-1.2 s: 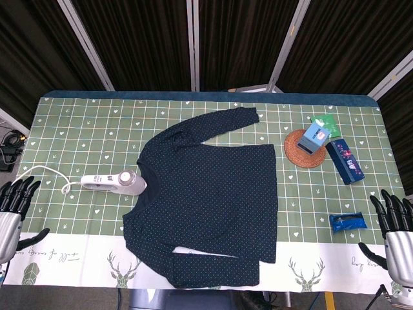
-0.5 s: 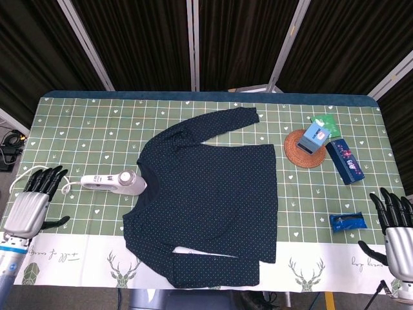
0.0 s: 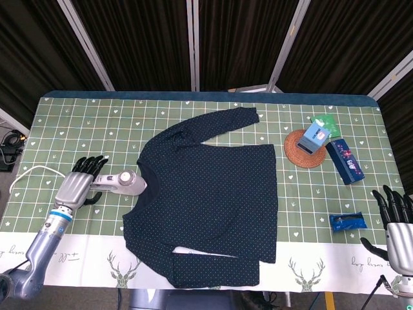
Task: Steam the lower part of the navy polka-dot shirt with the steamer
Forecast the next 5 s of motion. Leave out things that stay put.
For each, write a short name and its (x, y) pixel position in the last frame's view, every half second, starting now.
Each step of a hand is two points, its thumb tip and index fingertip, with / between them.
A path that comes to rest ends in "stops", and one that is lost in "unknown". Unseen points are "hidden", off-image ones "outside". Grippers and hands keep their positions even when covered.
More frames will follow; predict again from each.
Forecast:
white handheld steamer: (116, 183) (116, 183) (114, 180) (119, 180) (142, 183) (170, 186) (181, 192) (194, 201) (198, 206) (187, 201) (178, 204)
left robot hand: (101, 193)/(108, 160) (109, 186)/(116, 153) (107, 185)/(112, 164) (110, 184)/(114, 169) (134, 186)/(140, 171) (163, 187)/(170, 174) (173, 194)/(182, 181) (185, 203)/(196, 190) (189, 207)/(201, 195) (178, 203)/(189, 190) (169, 205)/(180, 193)
right robot hand: (361, 238)/(373, 191) (363, 236)/(374, 189) (362, 236)/(373, 189) (361, 236)/(372, 189) (362, 236)/(373, 188) (363, 234)/(376, 187) (365, 234)/(379, 187) stops

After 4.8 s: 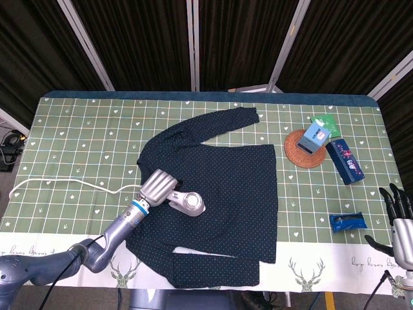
white handheld steamer: (177, 198) (179, 212) (183, 224) (174, 217) (157, 206) (164, 214) (176, 224) (163, 219) (148, 211) (121, 185) (106, 180)
left robot hand: (168, 200)/(179, 188) (170, 212)/(183, 200) (174, 223)/(187, 212) (165, 216)/(177, 205) (148, 206)/(160, 194) (155, 214)/(167, 201) (166, 223)/(179, 212) (154, 218)/(166, 207) (139, 211)/(151, 198) (114, 187)/(120, 172) (101, 183)/(104, 168)

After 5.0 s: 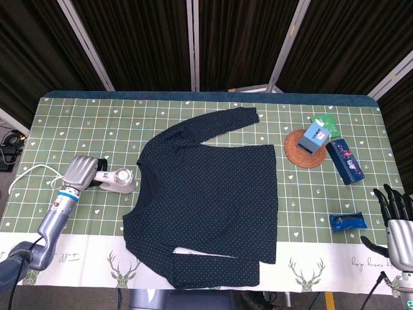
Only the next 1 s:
left robot hand: (101, 183)/(104, 168) (97, 191)/(102, 150) (61, 207)/(56, 163)

